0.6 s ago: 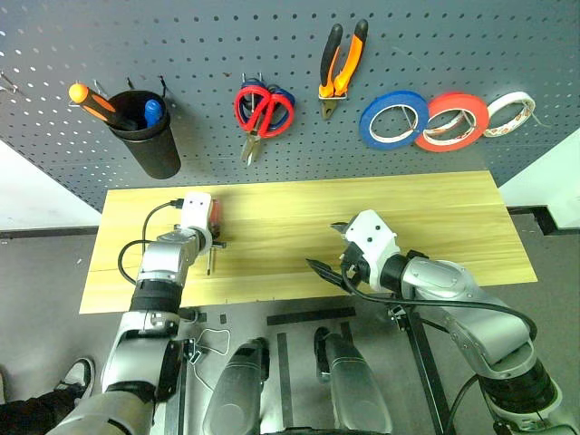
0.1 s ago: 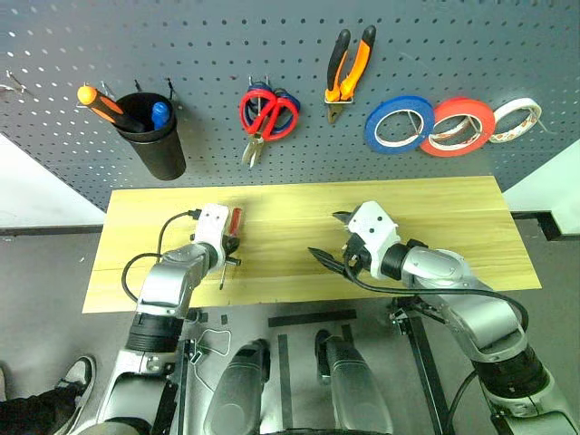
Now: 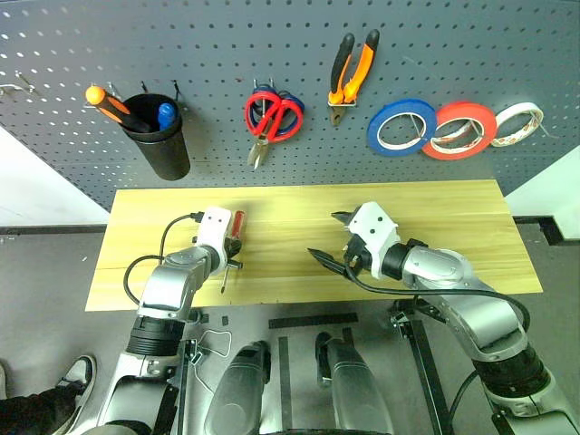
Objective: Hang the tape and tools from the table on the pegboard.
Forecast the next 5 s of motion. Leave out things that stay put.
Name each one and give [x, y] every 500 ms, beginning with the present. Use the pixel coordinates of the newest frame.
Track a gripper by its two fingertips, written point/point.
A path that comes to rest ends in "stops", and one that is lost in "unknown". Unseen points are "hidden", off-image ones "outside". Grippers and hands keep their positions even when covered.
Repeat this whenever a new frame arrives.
red-handled screwdriver: [232, 247] [239, 218] [246, 188] [216, 119] [185, 65] [160, 66] [150, 76] [144, 78] [148, 90] [162, 118] [167, 121]
left gripper: [227, 239]/[239, 241] [233, 213]/[246, 216] [238, 186]/[254, 191] [208, 109]/[228, 114] [173, 51]/[197, 57] [148, 52]/[172, 57] [138, 64]/[161, 69] [131, 67]/[155, 71] [119, 63]/[156, 68] [100, 46]/[168, 54] [121, 0]/[205, 12]
right gripper: [307, 248]/[331, 214] [313, 239]/[337, 202] [319, 230]/[343, 189] [324, 231]/[346, 191] [326, 242]/[347, 202] [335, 254]/[355, 214] [340, 239]/[362, 194] [338, 215]/[362, 163] [338, 217]/[362, 165] [337, 218]/[361, 165] [333, 216]/[359, 160]

